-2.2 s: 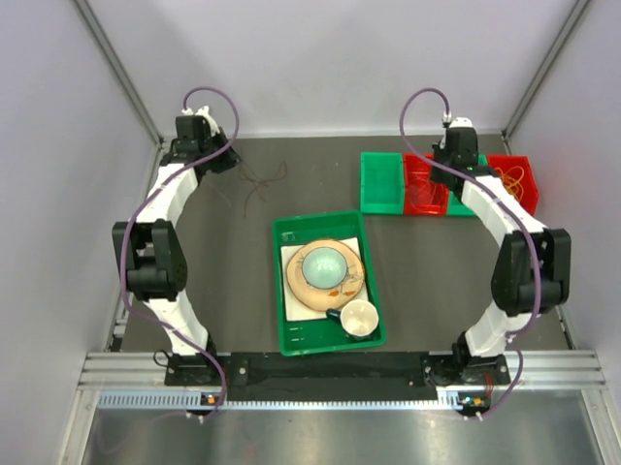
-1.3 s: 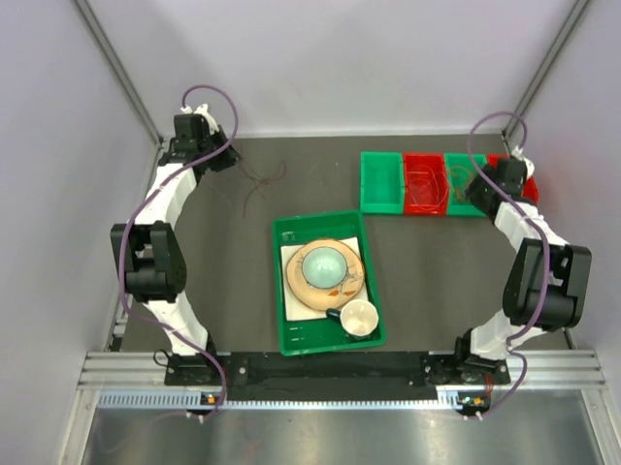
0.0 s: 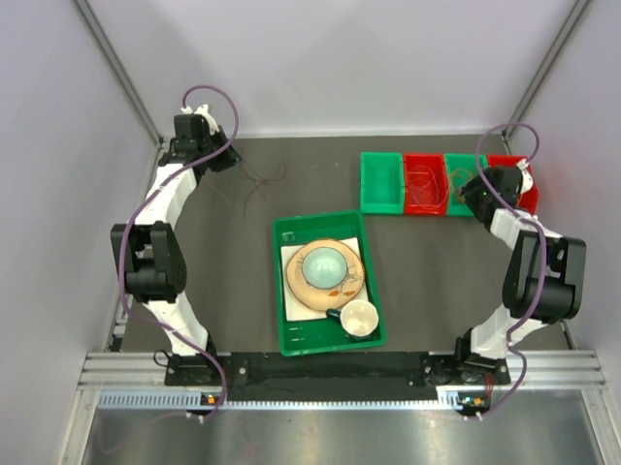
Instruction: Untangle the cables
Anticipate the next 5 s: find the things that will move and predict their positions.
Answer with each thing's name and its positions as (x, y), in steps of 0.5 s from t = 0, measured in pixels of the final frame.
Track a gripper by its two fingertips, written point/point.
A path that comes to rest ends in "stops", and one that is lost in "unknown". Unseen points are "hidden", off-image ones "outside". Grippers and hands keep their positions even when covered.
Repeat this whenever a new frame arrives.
thin dark brown cable: (260, 181) (260, 181) (260, 181) (260, 181) (260, 181) (260, 181) (262, 182) (267, 187) (273, 195) (280, 195) (280, 186)
robot's left gripper: (242, 159)/(242, 159) (242, 159)/(242, 159) (241, 159)/(241, 159) (240, 158)/(240, 158) (240, 158)/(240, 158) (240, 158)/(240, 158) (241, 158)/(241, 158) (253, 168)/(263, 165) (248, 187)/(275, 184) (269, 190)/(278, 189) (285, 181)/(285, 181)
robot's right gripper: (461, 189)/(472, 204) (462, 188)/(473, 204) (459, 186)/(467, 202) (458, 187)/(464, 202) (469, 179)/(469, 179) (466, 182)/(466, 182) (465, 173)/(473, 186) (474, 148)/(492, 169) (469, 153)/(487, 173) (463, 162)/(481, 181) (463, 162)/(481, 182)

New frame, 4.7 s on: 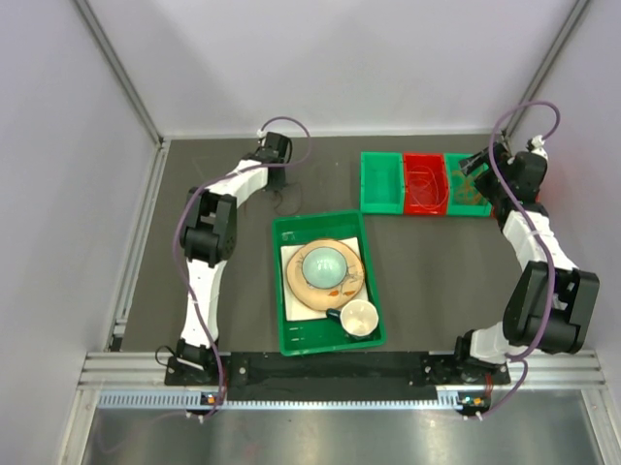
thin dark brown cable: (283, 195) (287, 172) (351, 115) (367, 163) (364, 183) (364, 182) (363, 181) (363, 181) (369, 174) (388, 153) (390, 174)
robot's left gripper: (275, 189)/(275, 189) (298, 139)/(298, 139) (350, 97)/(350, 97) (377, 142)/(377, 142) (377, 169)/(397, 168) (354, 145)/(380, 148) (330, 165)/(351, 168) (344, 178)/(359, 180) (353, 174)/(353, 174) (385, 138)/(385, 138) (375, 169)/(375, 169)

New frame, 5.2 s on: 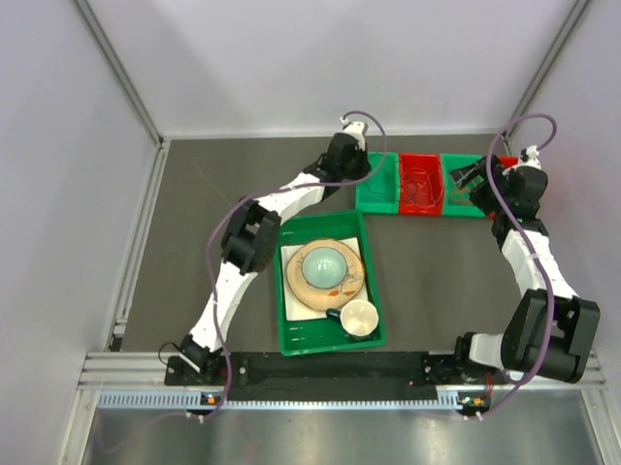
thin dark brown cable: (390, 178) (381, 150) (378, 122) (375, 108) (375, 105) (377, 121) (376, 109) (376, 115) (380, 129) (378, 152) (377, 166)
robot's left gripper: (369, 167)/(369, 167) (368, 128)/(368, 128) (377, 83)/(377, 83) (374, 70)/(374, 70) (369, 72)/(369, 72) (371, 83)/(371, 83) (373, 57)/(373, 57) (374, 58)/(374, 58) (381, 80)/(381, 80) (374, 119)/(374, 119) (369, 132)/(369, 132)
robot's right gripper: (453, 172)/(470, 190) (439, 175)/(460, 189) (393, 157)/(417, 161) (360, 157)/(380, 161) (376, 146)/(376, 146) (386, 148)/(387, 149) (373, 140)/(386, 144) (375, 141)/(375, 141) (382, 131)/(382, 131) (380, 146)/(380, 146) (379, 156)/(394, 162)

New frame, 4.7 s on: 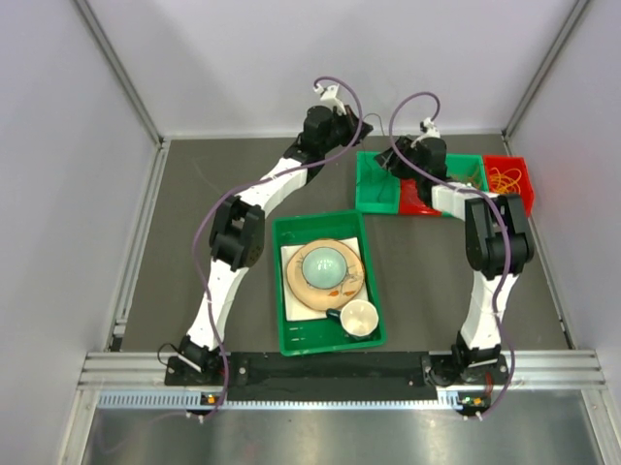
thin dark brown cable: (376, 162) (377, 169) (375, 177) (375, 169) (380, 147) (382, 162) (381, 180) (379, 182) (379, 182) (379, 182) (374, 180)
robot's left gripper: (371, 127)/(371, 127) (366, 137)/(366, 137) (361, 147)/(361, 147) (369, 139)/(369, 139) (374, 107)/(374, 107) (371, 134)/(371, 134) (367, 150)/(377, 147) (359, 153)/(381, 148) (327, 123)/(349, 114) (317, 135)/(338, 127) (302, 136)/(323, 126)
robot's right gripper: (376, 157)/(386, 162) (381, 153)/(397, 160) (373, 172)/(390, 180) (373, 183)/(392, 191) (369, 186)/(388, 193) (375, 186)/(396, 193) (389, 181)/(412, 188) (401, 173)/(423, 181) (406, 170)/(420, 178) (410, 170)/(410, 170) (384, 151)/(384, 151)

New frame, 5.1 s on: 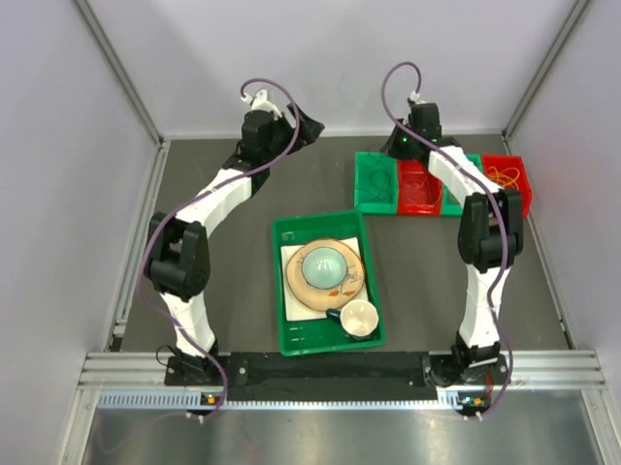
thin dark brown cable: (374, 179) (374, 183) (374, 184) (374, 185) (376, 185) (379, 185) (381, 184) (384, 179) stops
robot's left gripper: (302, 136)/(323, 126) (302, 136)/(323, 126) (302, 136)/(323, 126) (299, 141)/(321, 131) (288, 147)/(309, 136) stops
robot's right gripper: (382, 152)/(382, 152) (370, 165)/(385, 167) (378, 149)/(385, 149) (360, 184)/(369, 179) (364, 187)/(374, 179) (370, 189)/(378, 183) (378, 184)/(378, 184) (399, 171)/(399, 171) (408, 174)/(408, 174) (410, 172)/(410, 172) (388, 170)/(388, 170)

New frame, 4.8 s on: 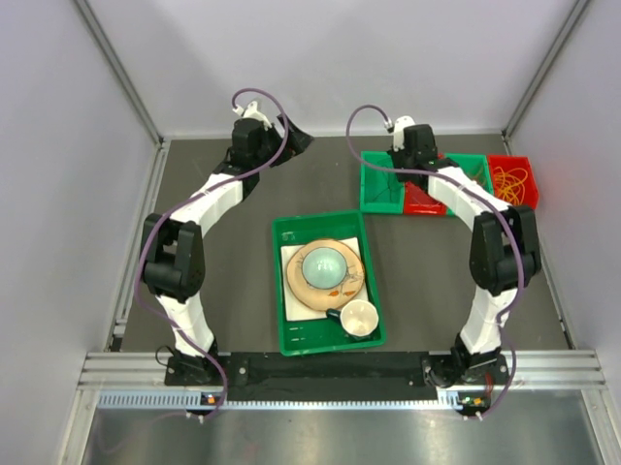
robot's left gripper: (292, 150)/(312, 138) (292, 150)/(312, 138) (292, 150)/(312, 138) (292, 150)/(312, 138) (292, 150)/(312, 139) (292, 150)/(312, 139) (291, 151)/(312, 140) (291, 152)/(312, 141) (291, 152)/(312, 141) (278, 151)/(302, 141) (227, 179)/(257, 170)
robot's right gripper: (401, 170)/(401, 170) (378, 174)/(378, 174) (369, 178)/(381, 172) (394, 157)/(402, 155) (403, 170)/(410, 170) (401, 169)/(403, 169) (393, 174)/(393, 174) (378, 187)/(378, 187) (380, 180)/(384, 179) (379, 151)/(409, 148) (418, 201)/(454, 204)

